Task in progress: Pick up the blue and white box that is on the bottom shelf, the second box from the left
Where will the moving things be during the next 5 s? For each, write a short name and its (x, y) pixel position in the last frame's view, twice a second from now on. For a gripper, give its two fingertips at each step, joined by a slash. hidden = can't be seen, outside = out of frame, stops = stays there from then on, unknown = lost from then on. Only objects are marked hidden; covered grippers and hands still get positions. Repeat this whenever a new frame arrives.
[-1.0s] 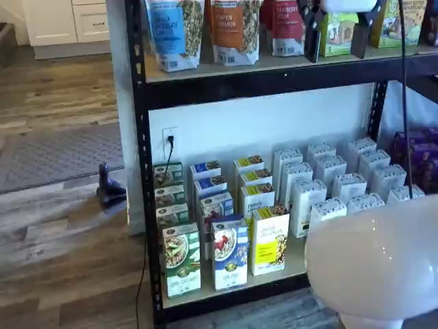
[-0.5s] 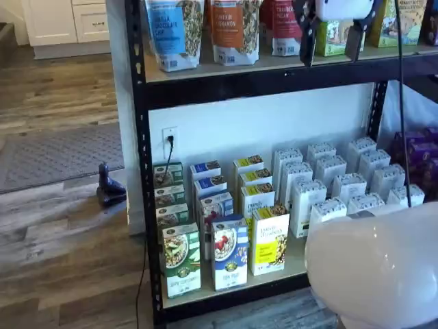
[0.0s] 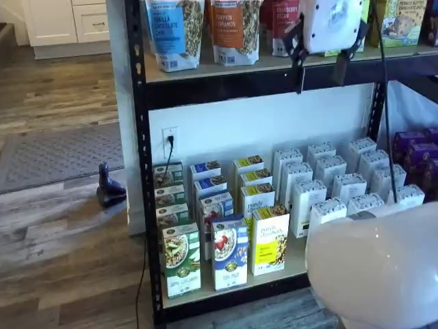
robot gripper: (297, 91)/(339, 84) (281, 119)/(322, 114) (271, 141)/(310, 136) (264, 160)/(300, 153) (256, 177)/(291, 171) (246, 194)/(280, 188) (236, 211)/(268, 205) (232, 217)/(263, 210) (231, 219)/(261, 213) (230, 223)/(258, 217) (227, 227)/(255, 221)

